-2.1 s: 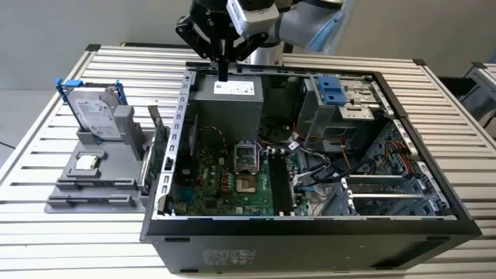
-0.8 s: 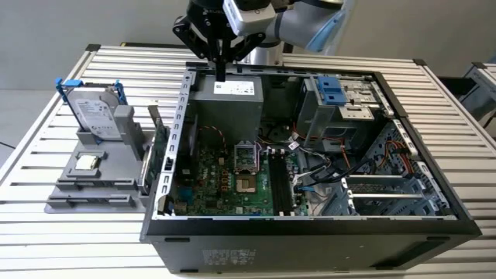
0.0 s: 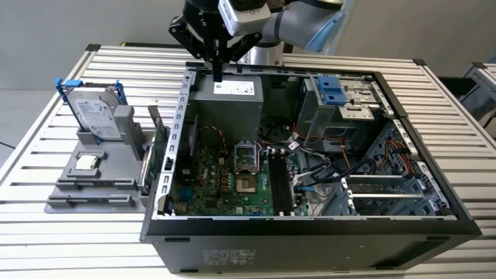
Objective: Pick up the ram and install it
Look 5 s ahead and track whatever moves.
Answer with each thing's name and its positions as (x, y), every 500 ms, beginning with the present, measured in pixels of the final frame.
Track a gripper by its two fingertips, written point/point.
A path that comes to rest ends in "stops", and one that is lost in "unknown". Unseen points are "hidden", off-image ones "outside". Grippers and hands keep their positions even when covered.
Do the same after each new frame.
gripper: (219, 79)/(219, 79) (217, 79)/(217, 79) (215, 79)/(215, 79) (214, 80)/(214, 80) (212, 80)/(212, 80) (210, 81)/(210, 81) (208, 81)/(208, 81) (206, 82)/(206, 82) (204, 82)/(204, 82) stops

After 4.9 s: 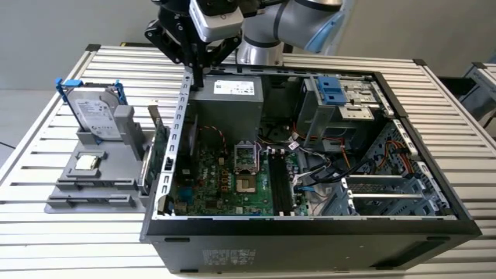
gripper: (201, 83)/(201, 83) (200, 84)/(200, 84) (198, 84)/(198, 84) (197, 85)/(197, 85) (196, 85)/(196, 85) (194, 85)/(194, 85) (193, 86)/(193, 86) (192, 86)/(192, 86) stops

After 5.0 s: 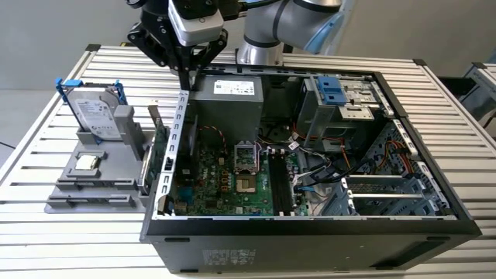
gripper: (188, 87)/(188, 87) (187, 87)/(187, 87) (183, 87)/(183, 87) (179, 88)/(179, 88) (176, 88)/(176, 88) (173, 88)/(173, 88) (170, 89)/(170, 89) (168, 89)/(168, 89) (166, 89)/(166, 89) (164, 89)/(164, 89) (162, 89)/(162, 89)

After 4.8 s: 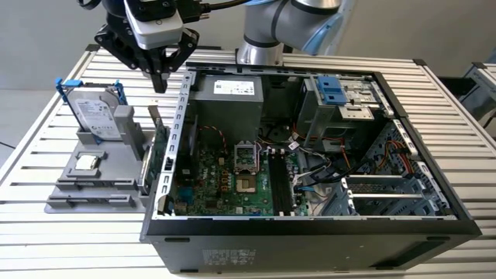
gripper: (163, 89)/(163, 89) (161, 89)/(161, 89) (158, 90)/(158, 90) (156, 90)/(156, 90) (154, 90)/(154, 90) (151, 91)/(151, 91) (149, 91)/(149, 91) (147, 92)/(147, 92) (144, 92)/(144, 92) (142, 93)/(142, 93) (138, 93)/(138, 93)

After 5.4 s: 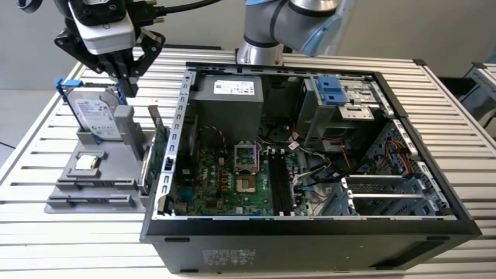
gripper: (133, 93)/(133, 93) (125, 93)/(125, 93) (117, 93)/(117, 93) (108, 93)/(108, 93) (101, 93)/(101, 93) (93, 93)/(93, 93) (84, 93)/(84, 93) (77, 92)/(77, 92) (72, 92)/(72, 92) (66, 92)/(66, 92) (61, 92)/(61, 92)

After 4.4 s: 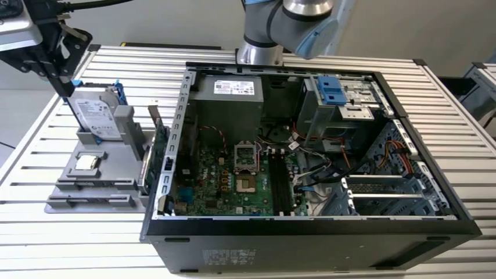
gripper: (67, 92)/(67, 92) (62, 92)/(62, 92) (59, 92)/(59, 92) (59, 92)/(59, 92) (58, 95)/(58, 95) (56, 98)/(56, 98) (54, 101)/(54, 101) (51, 106)/(51, 106) (48, 111)/(48, 111) (44, 116)/(44, 116) (41, 121)/(41, 121)

